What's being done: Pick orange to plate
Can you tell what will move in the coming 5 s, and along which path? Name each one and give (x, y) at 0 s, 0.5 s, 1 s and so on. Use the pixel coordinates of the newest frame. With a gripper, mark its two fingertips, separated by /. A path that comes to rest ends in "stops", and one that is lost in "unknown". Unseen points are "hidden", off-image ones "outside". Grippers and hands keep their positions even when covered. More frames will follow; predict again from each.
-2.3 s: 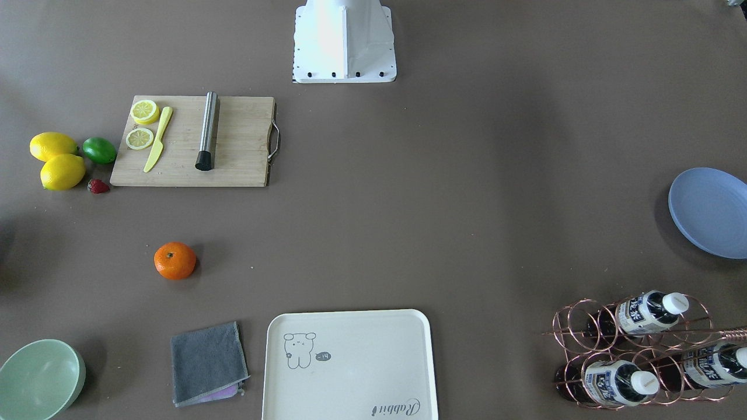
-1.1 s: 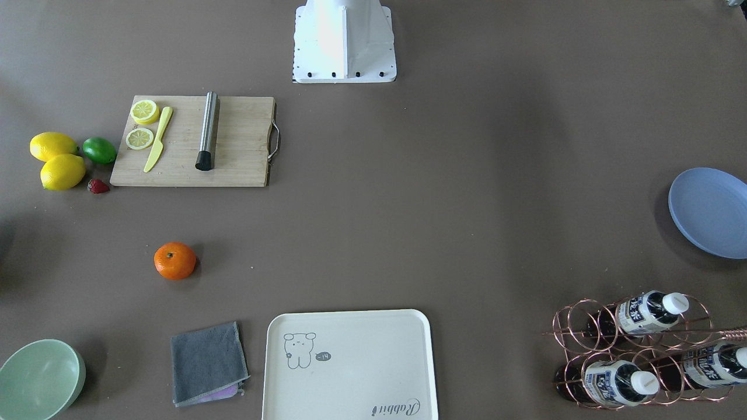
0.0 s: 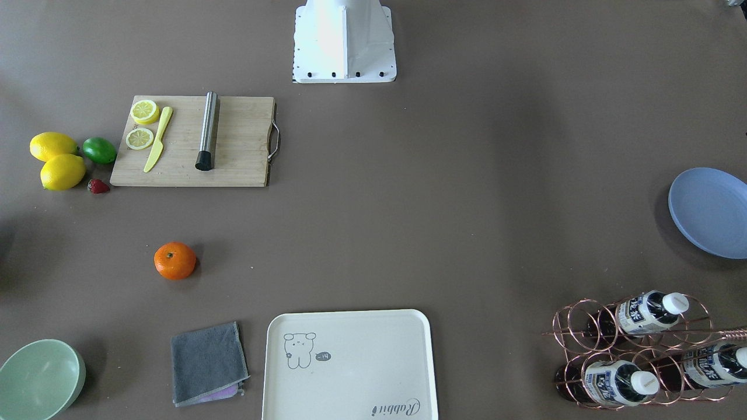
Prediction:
blue plate: (722, 213) (722, 213) (722, 213) (722, 213) (722, 213) (722, 213) (722, 213) (722, 211) (720, 206) (695, 220) (608, 219)
robot's left gripper: outside outside outside/(746, 141) outside/(746, 188) outside outside outside outside outside outside (684, 214)/(683, 214)
robot's right gripper: outside outside outside outside outside outside outside outside outside outside (45, 207)/outside

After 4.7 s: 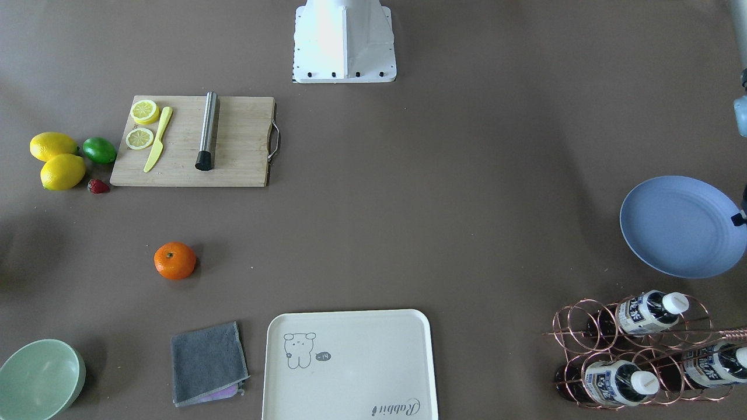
blue plate: (684, 226) (569, 215) (455, 204) (401, 194) (347, 183) (334, 181) stops
orange: (175, 260) (175, 260) (175, 260) (175, 260) (175, 260) (197, 241) (227, 216) (263, 192) (324, 171) (336, 169) (334, 171)
robot's left gripper: (738, 220)/(736, 220) (643, 207)/(641, 207) (507, 192)/(505, 192) (414, 180)/(412, 180) (382, 171)/(381, 171) (389, 169)/(371, 171) (403, 171)/(370, 174) (477, 194)/(441, 194) (544, 215)/(507, 213) stops
robot's right gripper: outside (79, 213)/(31, 225) (148, 232)/(102, 243) (178, 244)/(132, 254) (188, 252)/(143, 262) (193, 254)/(153, 262) (208, 245)/(173, 253) (286, 180)/(252, 186) (349, 161)/(318, 164) (354, 167)/(324, 169) (350, 169)/(318, 172)

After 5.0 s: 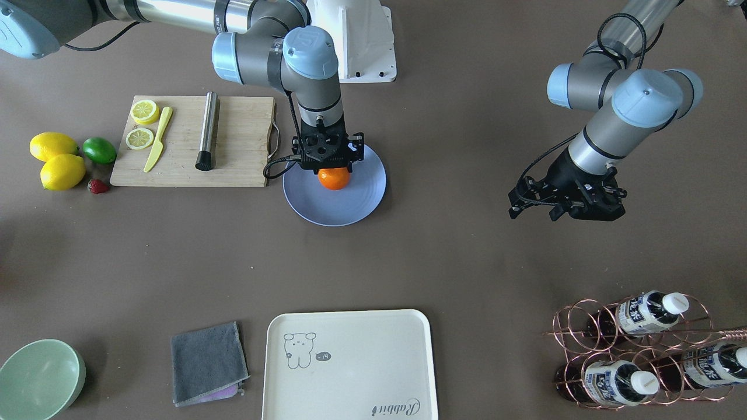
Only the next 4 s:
robot's left gripper: (549, 217)/(511, 215) (551, 218)/(513, 216) (627, 225)/(583, 224) outside/(736, 204) outside outside outside stops
robot's right gripper: (350, 170)/(319, 172) (346, 173)/(306, 175) (233, 192)/(187, 197) (48, 202)/outside outside outside stops

